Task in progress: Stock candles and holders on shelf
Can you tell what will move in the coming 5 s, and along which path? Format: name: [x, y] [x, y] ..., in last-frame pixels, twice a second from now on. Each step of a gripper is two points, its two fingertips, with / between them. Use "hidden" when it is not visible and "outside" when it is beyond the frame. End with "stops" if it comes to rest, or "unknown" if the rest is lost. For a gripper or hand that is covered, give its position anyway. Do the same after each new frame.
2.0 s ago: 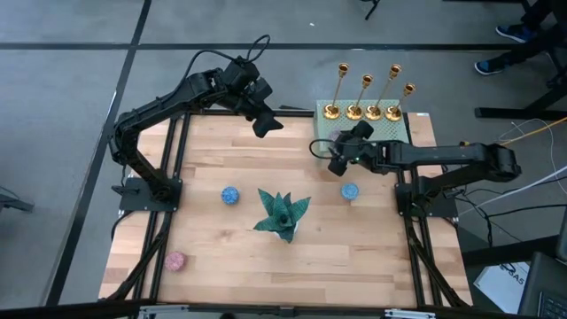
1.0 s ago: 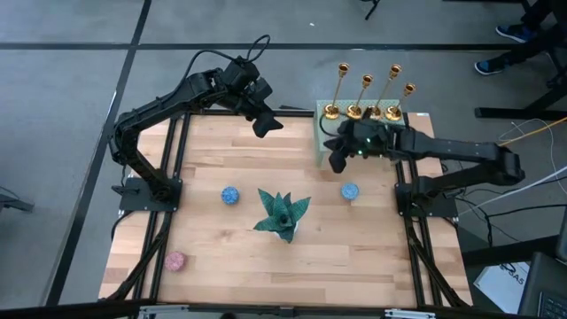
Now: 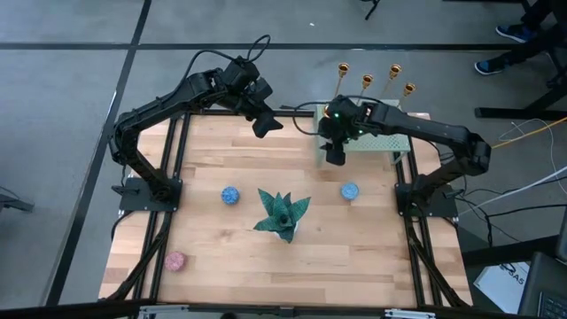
robot's left gripper: [275, 115]/[282, 127] [275, 115]/[282, 127] [275, 115]/[282, 127] [272, 118]/[279, 130] [272, 118]/[279, 130] [271, 116]/[278, 128] [271, 116]/[279, 128] [272, 115]/[279, 128] [272, 115]/[279, 128] [272, 115]/[278, 128] [270, 127]/[273, 143]
robot's right gripper: [321, 148]/[322, 136] [329, 143]/[330, 133] [343, 141]/[344, 132] [356, 139]/[357, 129] [364, 135]/[365, 125] [362, 140]/[362, 134] [366, 143]/[366, 138] [377, 139]/[378, 134] [382, 140]/[383, 135] [371, 141]/[373, 136] [376, 159]/[377, 154]

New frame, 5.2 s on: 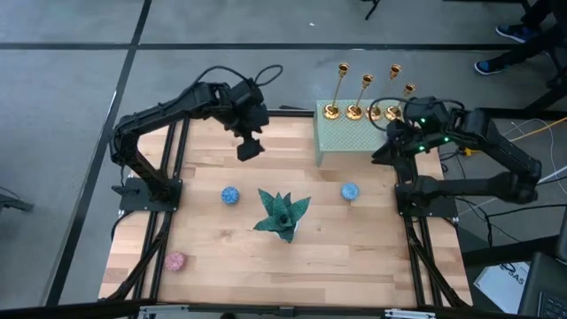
blue patterned candle tin: [230, 195] [230, 195] [230, 195] [230, 195] [230, 195] hidden [231, 177] [250, 142] [265, 117] [275, 130] [275, 130]
robot's left gripper: [262, 134]/[264, 151] [246, 161]/[244, 178] [237, 182]/[233, 199] [230, 183]/[228, 199] [230, 189]/[228, 205] [228, 195]/[227, 206] [231, 178]/[233, 186] [256, 125]/[259, 131] [271, 107]/[270, 106] [279, 126]/[279, 120] [279, 127]/[280, 122]
robot's right gripper: [372, 163]/[372, 158] [366, 173]/[365, 168] [353, 183]/[351, 173] [346, 188]/[344, 173] [344, 185]/[343, 171] [341, 184]/[340, 169] [340, 181]/[340, 166] [320, 154]/[322, 138] [291, 147]/[293, 127] [285, 138]/[284, 125] [277, 142]/[275, 133]

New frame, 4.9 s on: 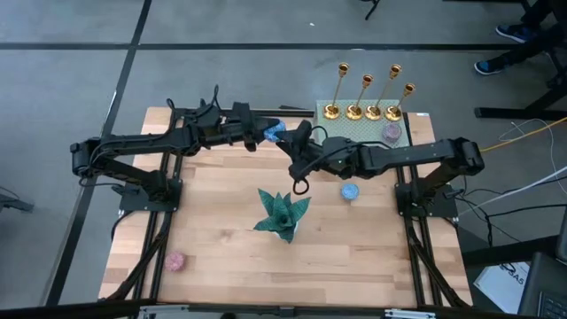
blue patterned candle tin: [275, 130] [274, 127] [274, 125] [274, 124] [274, 124] [275, 123] [274, 123] [274, 123] [274, 122] [276, 122] [295, 126]
robot's left gripper: [279, 127]/[280, 122] [279, 126]/[279, 120] [279, 123]/[278, 116] [279, 122]/[278, 116] [278, 118]/[277, 111] [279, 119]/[277, 112] [278, 118]/[276, 111] [278, 116]/[276, 109] [278, 117]/[276, 110] [278, 116]/[277, 111] [275, 109]/[274, 109]
robot's right gripper: [277, 142]/[275, 133] [277, 139]/[276, 132] [279, 132]/[279, 131] [279, 132]/[279, 127] [280, 132]/[280, 119] [279, 123]/[279, 113] [276, 126]/[276, 117] [272, 137]/[271, 129] [275, 128]/[274, 120] [275, 128]/[275, 121] [293, 133]/[296, 123]

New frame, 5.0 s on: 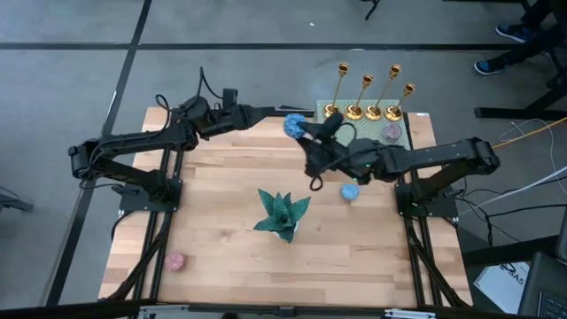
blue patterned candle tin: [295, 126] [338, 133] [337, 133] [338, 140] [338, 143] [337, 142] [337, 142] hidden hidden hidden hidden
robot's left gripper: [275, 109]/[274, 109] [275, 112]/[276, 115] [275, 112]/[276, 117] [276, 114]/[277, 119] stops
robot's right gripper: [293, 133]/[296, 123] [336, 140]/[339, 130] [335, 139]/[339, 129] [337, 147]/[340, 138] [336, 149]/[340, 138] [331, 151]/[337, 139] [330, 148]/[336, 137] [324, 148]/[331, 136] [322, 151]/[327, 140] [323, 156]/[325, 148] [336, 155]/[339, 148]

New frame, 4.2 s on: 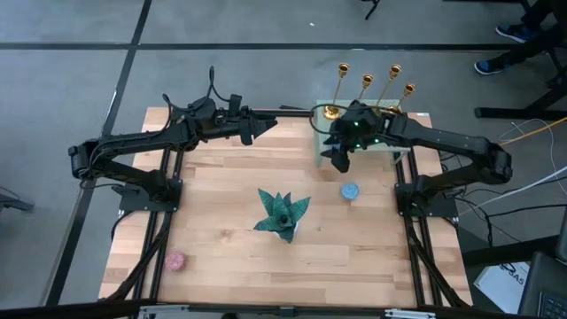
robot's right gripper: [321, 154]/[324, 143] [327, 157]/[329, 150] [340, 154]/[343, 148] [324, 138]/[327, 132] [332, 139]/[335, 132] [342, 144]/[344, 138] [352, 132]/[355, 125] [350, 141]/[352, 133] [358, 142]/[360, 135] [363, 138]/[366, 131] [353, 128]/[356, 121]

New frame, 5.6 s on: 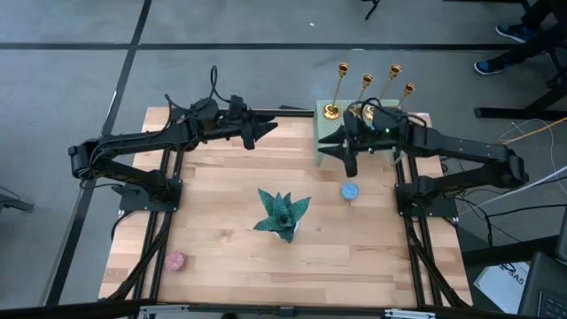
robot's left gripper: [275, 117]/[278, 124] [278, 137]/[279, 140] [278, 159]/[278, 159] [261, 190]/[261, 190] [237, 223]/[237, 223] [213, 245]/[210, 253] [184, 259]/[180, 275] [176, 255]/[172, 273] [177, 253]/[175, 271] [178, 252]/[175, 270] [181, 256]/[178, 273]
robot's right gripper: [319, 149]/[319, 141] [313, 165]/[312, 156] [308, 172]/[307, 165] [297, 189]/[296, 180] [271, 229]/[268, 218] [272, 231]/[268, 220] [272, 242]/[268, 232] [271, 240]/[268, 230] [270, 237]/[267, 227] [269, 232]/[266, 222] [268, 230]/[266, 219]

